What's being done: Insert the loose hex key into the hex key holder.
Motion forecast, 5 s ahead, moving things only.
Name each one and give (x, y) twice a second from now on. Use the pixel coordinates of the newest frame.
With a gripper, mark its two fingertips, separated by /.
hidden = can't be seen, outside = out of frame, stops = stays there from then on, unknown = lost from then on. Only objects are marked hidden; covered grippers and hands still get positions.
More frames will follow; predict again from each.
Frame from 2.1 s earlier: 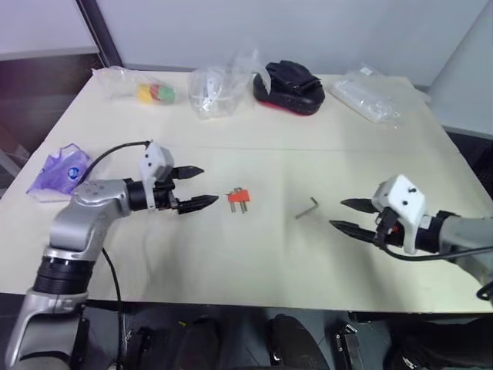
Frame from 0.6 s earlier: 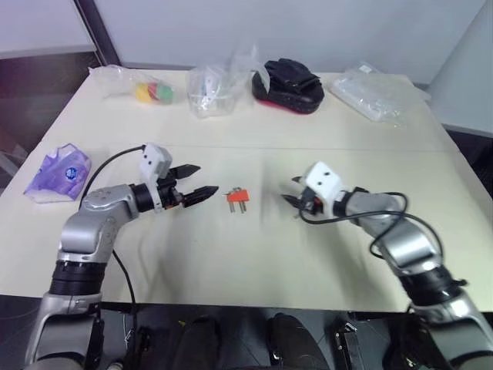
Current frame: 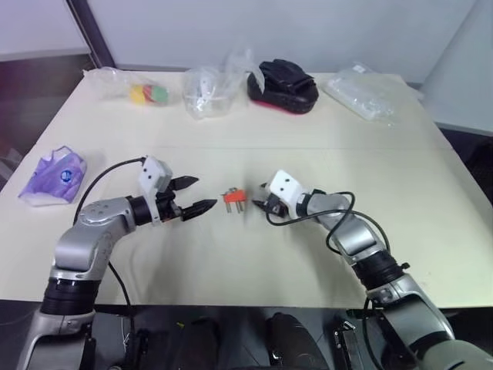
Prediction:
orange hex key holder: (238, 197) (227, 198) (223, 198) (222, 198) (220, 199) (237, 183) (251, 150) (249, 155) stops
left gripper: (199, 180)/(218, 200) (198, 180)/(216, 202) (198, 180)/(216, 202) (199, 180)/(217, 201) (200, 179)/(218, 201) (205, 173)/(223, 195) (230, 154)/(244, 178) (250, 144)/(260, 171) (253, 139)/(264, 162) (252, 143)/(265, 157) (254, 149)/(265, 159)
right gripper: (260, 185)/(251, 200) (239, 192)/(230, 208) (234, 192)/(226, 208) (232, 188)/(224, 203) (229, 193)/(223, 205) (247, 177)/(242, 189) (260, 142)/(259, 158) (260, 146)/(260, 162) (263, 144)/(262, 161) (262, 146)/(262, 163) (270, 143)/(267, 162)

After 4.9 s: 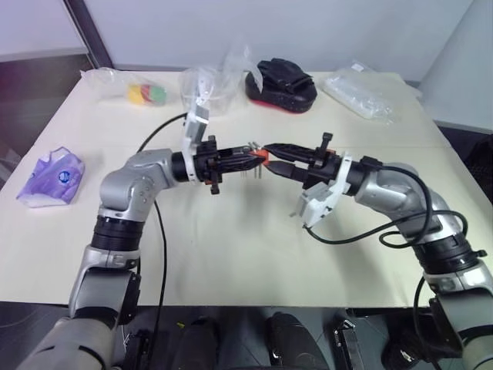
orange hex key holder: (253, 157) (248, 156) (243, 156) (240, 158) (239, 160) (239, 162) (241, 162) (243, 163) (244, 161) (245, 162) (248, 164)
L-shaped metal hex key: (303, 207) (303, 207) (303, 207) (303, 207) (304, 209) (307, 214) (309, 214) (310, 214) (310, 214) hidden (310, 214)
left gripper: (255, 149)/(266, 159) (252, 149)/(260, 158) (247, 149)/(255, 158) (245, 153)/(252, 161) (244, 155)/(252, 163) (243, 156)/(251, 165) (245, 157)/(253, 165) (247, 157)/(256, 165) (249, 156)/(257, 164) (250, 157)/(259, 165) (252, 158)/(261, 166)
right gripper: (263, 146)/(263, 163) (298, 128)/(282, 157) (333, 135)/(301, 150) (312, 183)/(295, 189) (307, 200)/(295, 204) (306, 207)/(298, 210) (298, 198)/(290, 198) (290, 189)/(282, 185) (280, 191)/(271, 189) (281, 193)/(270, 190) (293, 189)/(283, 186)

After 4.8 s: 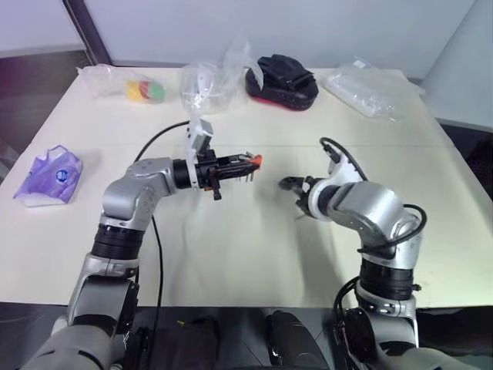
orange hex key holder: (247, 163) (249, 164) (250, 164) (249, 164) (249, 163) (249, 164) (248, 164) (248, 164) (248, 164) (249, 164) (261, 145)
L-shaped metal hex key: (310, 214) (310, 214) (310, 214) (312, 213) (313, 212) (311, 211) (308, 211) (305, 210) (302, 210) (311, 129) (295, 93)
left gripper: (252, 158)/(260, 166) (253, 159)/(262, 166) (253, 159)/(262, 166) (253, 158)/(261, 166) (253, 158)/(261, 166) (252, 158)/(261, 166) (252, 159)/(260, 166) (252, 159)/(260, 166) (252, 159)/(260, 166) (253, 159)/(261, 166) (264, 139)/(272, 146)
right gripper: (289, 187)/(278, 183) (300, 192)/(291, 189) (309, 201)/(301, 197) (311, 201)/(303, 196) (309, 204)/(300, 203) (305, 205)/(295, 204) (300, 205)/(290, 204) (297, 207)/(287, 206) (297, 203)/(291, 200) (310, 133)/(305, 135) (294, 96)/(289, 98)

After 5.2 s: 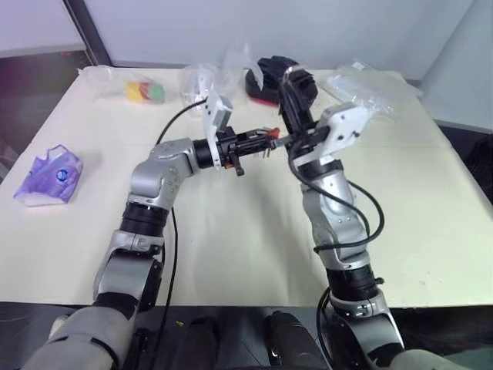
orange hex key holder: (266, 137) (266, 135) (265, 134) (265, 134) (266, 136) (267, 136) (268, 137) (269, 137) (269, 135) (268, 128) (267, 127)
L-shaped metal hex key: (289, 79) (287, 84) (285, 89) (284, 91) (283, 92) (283, 92) (283, 92) (283, 92) (284, 92) (285, 92) (280, 123)
left gripper: (268, 131)/(277, 139) (268, 129)/(277, 137) (267, 128)/(277, 135) (268, 128)/(277, 135) (268, 129)/(277, 136) (269, 130)/(278, 138) (270, 131)/(279, 138) (271, 131)/(280, 138) (271, 128)/(280, 135) (270, 122)/(280, 129) (268, 120)/(278, 127)
right gripper: (287, 81)/(282, 83) (285, 87)/(280, 90) (283, 92)/(278, 94) (282, 93)/(277, 96) (281, 95)/(276, 97) (281, 95)/(276, 98) (282, 96)/(277, 98) (282, 96)/(277, 98) (283, 95)/(278, 97) (285, 94)/(280, 96) (294, 103)/(268, 112)

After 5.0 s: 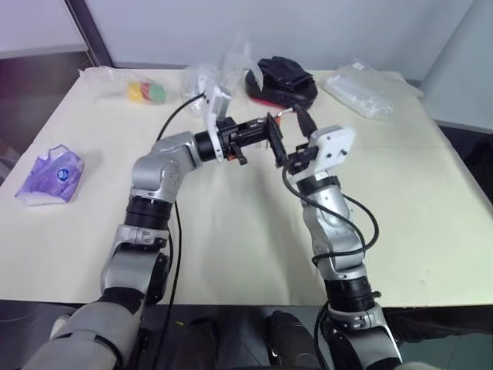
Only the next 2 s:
orange hex key holder: (267, 127) (266, 147) (268, 191) (255, 193) (250, 193)
L-shaped metal hex key: (280, 123) (277, 144) (277, 190) (265, 193) (259, 191)
left gripper: (268, 120)/(278, 127) (269, 143)/(277, 146) (269, 188)/(279, 185) (250, 187)/(270, 185) (226, 182)/(243, 193)
right gripper: (294, 103)/(268, 112) (339, 136)/(308, 143) (362, 146)/(329, 152) (353, 156)/(322, 164) (339, 183)/(317, 200)

